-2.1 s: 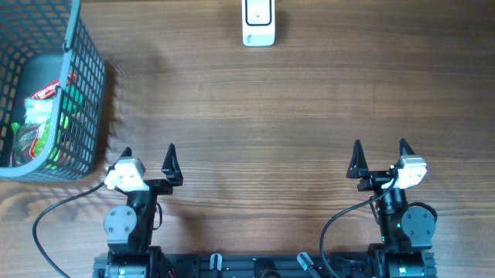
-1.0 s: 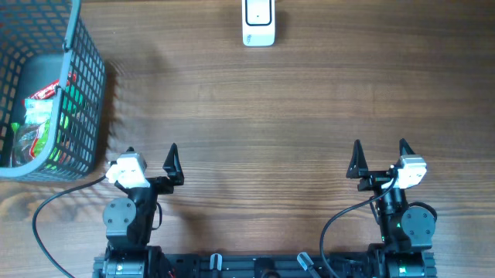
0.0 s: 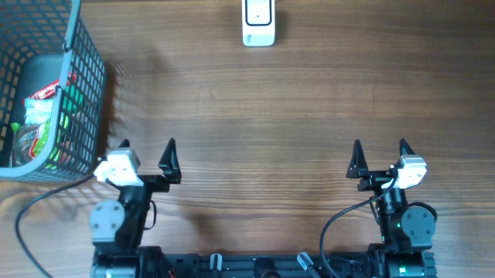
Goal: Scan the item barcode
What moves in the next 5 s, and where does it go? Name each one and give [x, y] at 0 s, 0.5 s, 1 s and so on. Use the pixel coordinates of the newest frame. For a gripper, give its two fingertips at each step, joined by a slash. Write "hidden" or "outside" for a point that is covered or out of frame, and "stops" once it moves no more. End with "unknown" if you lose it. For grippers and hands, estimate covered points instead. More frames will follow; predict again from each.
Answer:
robot's left gripper: [129, 140]/[170, 140] [135, 124]/[177, 127] [157, 134]/[193, 132] [107, 86]/[148, 64] [65, 73]/[103, 41] outside/[7, 69] [26, 133]/[27, 89] [46, 108]/[49, 66] [56, 112]/[61, 73] [61, 112]/[66, 74] [66, 116]/[72, 79]

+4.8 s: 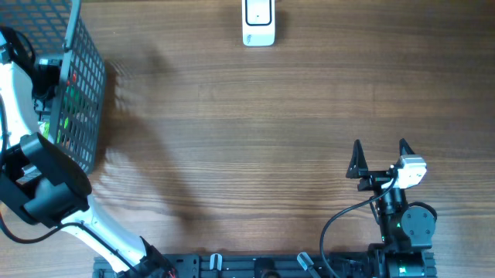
small jar with green lid: [72, 100] [72, 100] hidden hidden hidden hidden hidden [82, 56] [152, 54] [195, 77] [211, 99]
robot's left gripper: [66, 116]/[71, 79] [68, 117]/[75, 85] [74, 117]/[80, 98] [76, 123]/[82, 104] [61, 113]/[67, 92] [37, 100]/[43, 75] [2, 87]/[5, 56] [56, 62]/[62, 34] [141, 54]/[159, 32] [182, 80]/[203, 65] [202, 98]/[222, 85]

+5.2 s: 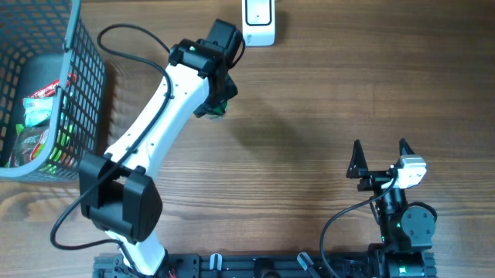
robot's left gripper: [201, 106]/[221, 95] [208, 109]/[226, 98] [210, 107]/[230, 102] [209, 111]/[239, 106] [202, 77]/[241, 69] [68, 84]/[99, 41] outside outside outside outside outside

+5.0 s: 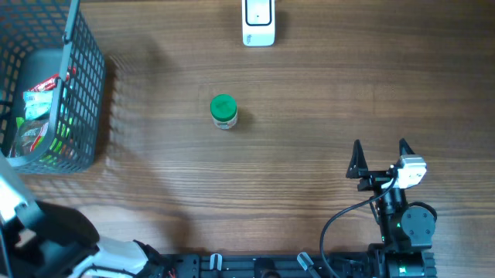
green snack bag: [43, 137] [43, 137] [43, 137] [43, 136] [43, 134] [49, 137] [49, 137] [49, 137] [50, 137] [40, 130] [16, 113]
robot's left gripper: outside [29, 145]/[36, 107] [29, 155]/[39, 119] [39, 149]/[42, 140] [38, 147]/[38, 147] outside outside [12, 148]/[25, 110] [46, 158]/[60, 124] [58, 144]/[58, 144] [26, 120]/[26, 119]

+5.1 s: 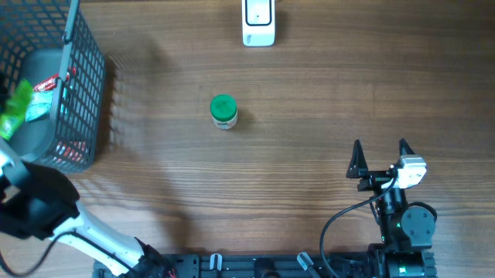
green snack bag: [9, 108] [93, 48] [247, 30] [304, 91] [287, 106] [278, 113] [281, 123] stops
robot's left gripper: [4, 104]/[4, 104] outside [271, 26]/[271, 26] [314, 108]/[314, 108] [280, 100]/[280, 100] [278, 123]/[278, 123] [266, 129]/[300, 122] [229, 51]/[275, 31] outside/[13, 25] [13, 129]/[11, 85] [31, 126]/[27, 88]

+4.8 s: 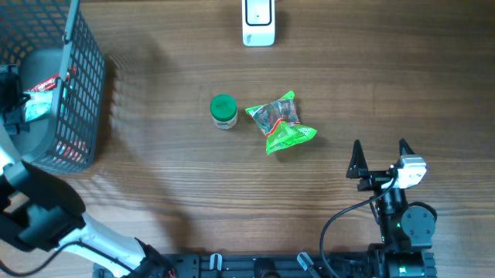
light blue packet: [45, 103] [45, 103] [45, 103] [24, 90] [4, 77] [104, 72] [229, 127] [262, 150] [258, 156] stops
robot's left gripper: [23, 125]/[18, 85] [38, 126]/[33, 90] [53, 121]/[51, 87] [55, 108]/[55, 108] [6, 98]/[6, 97] [93, 61]/[93, 61] [245, 133]/[246, 132] [264, 153]/[264, 153] [249, 162]/[275, 150] [217, 67]/[260, 48] [22, 60]/[19, 8]

